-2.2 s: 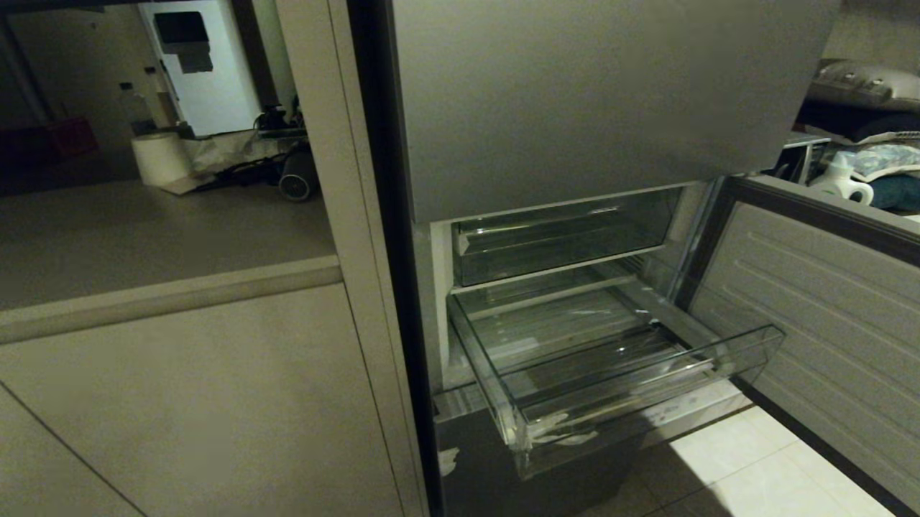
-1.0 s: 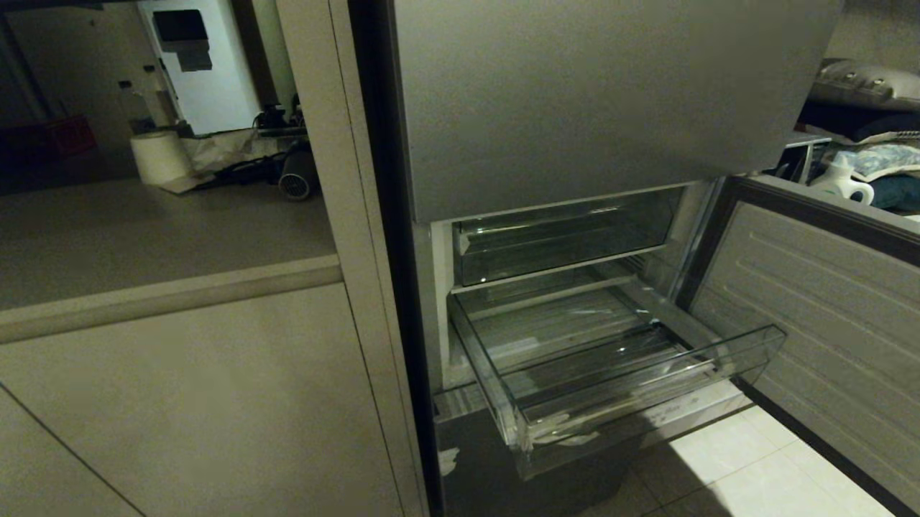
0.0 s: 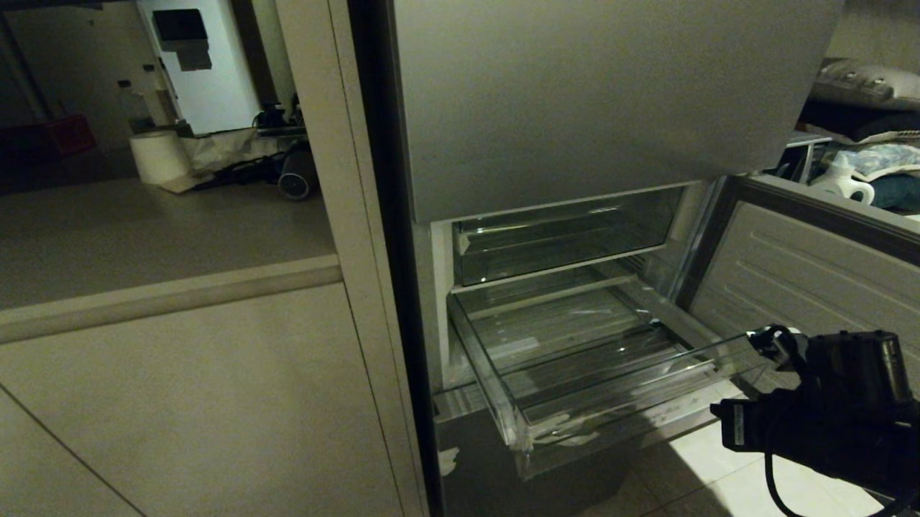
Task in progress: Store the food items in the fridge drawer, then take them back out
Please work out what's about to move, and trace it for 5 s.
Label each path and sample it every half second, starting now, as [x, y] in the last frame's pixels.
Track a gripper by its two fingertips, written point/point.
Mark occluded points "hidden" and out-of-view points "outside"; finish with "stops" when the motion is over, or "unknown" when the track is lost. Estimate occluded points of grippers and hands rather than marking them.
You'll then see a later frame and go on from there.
clear plastic fridge drawer: [601, 356] [594, 352] [582, 337] [569, 321] [556, 304] [556, 304] [556, 304] [507, 304] [429, 307] [413, 309] [414, 305]
silver fridge door: [841, 330] [841, 330] [841, 330] [841, 330] [841, 330] [841, 330] [840, 330] [804, 322] [745, 307] [729, 302] [728, 298]
robot's right gripper: [712, 400]/[713, 400] [676, 373]/[677, 373] [624, 333]/[625, 333] [593, 300]/[594, 300] [586, 290]/[587, 290] [613, 291]/[614, 291] [766, 368]/[768, 368] [863, 440]/[865, 441] [887, 437]/[889, 438] outside outside

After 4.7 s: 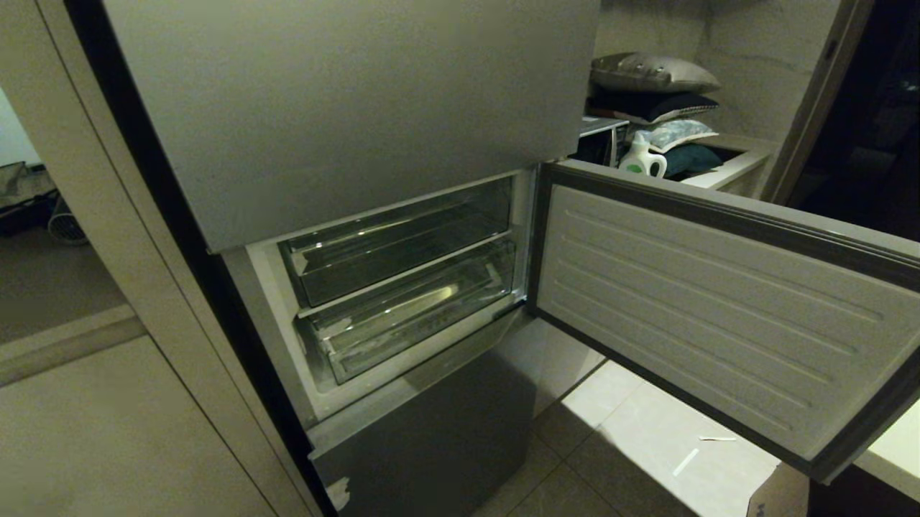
clear plastic fridge drawer: [413, 309] [415, 302] [417, 294] [421, 280] stops
silver fridge door: [729, 302] [727, 295] [726, 289] [720, 273] stops
robot's right gripper: outside outside outside outside outside outside outside outside outside [909, 281]/[910, 281] [911, 289]/[912, 290]

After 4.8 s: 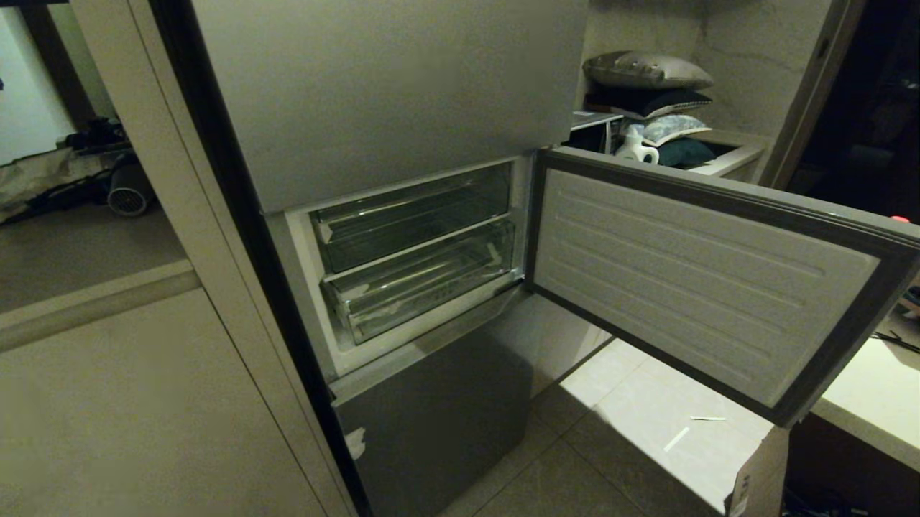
silver fridge door: [720, 273] [720, 273] [720, 273] [720, 273] [720, 273] [719, 277] [715, 288] [702, 303] [672, 319] [625, 330] [527, 324]
robot's right gripper: [911, 285]/[911, 286] outside outside outside [895, 285]/[895, 285] [889, 292]/[890, 293] [886, 312]/[887, 312] [851, 324]/[851, 325] [775, 335]/[775, 335] [671, 308]/[671, 308] [554, 277]/[554, 278]

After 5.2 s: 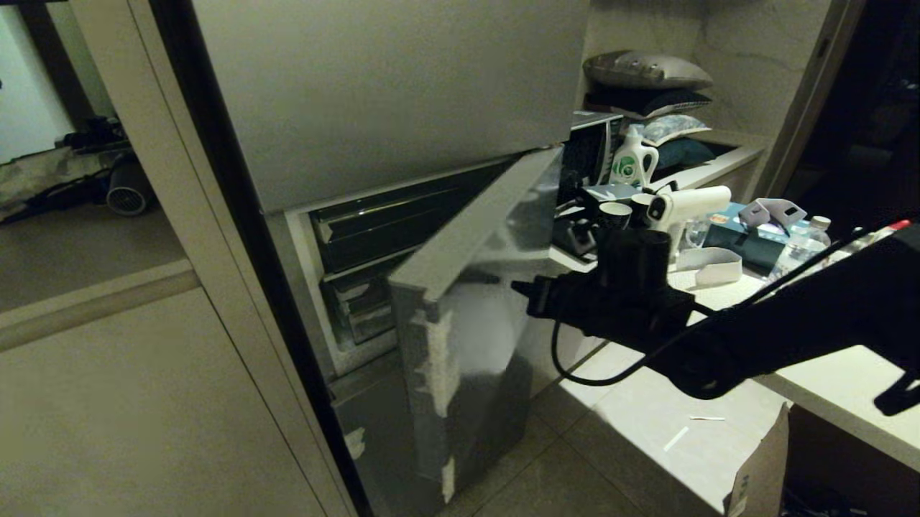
silver fridge door: [479, 319] [443, 305] [425, 290] [417, 271] stops
robot's right gripper: [514, 278]/[515, 279] [481, 262]/[482, 262] [460, 240]/[461, 240] [460, 253]/[461, 253] [480, 307]/[481, 307] [673, 317]/[675, 317] [911, 389]/[913, 388] outside outside stops

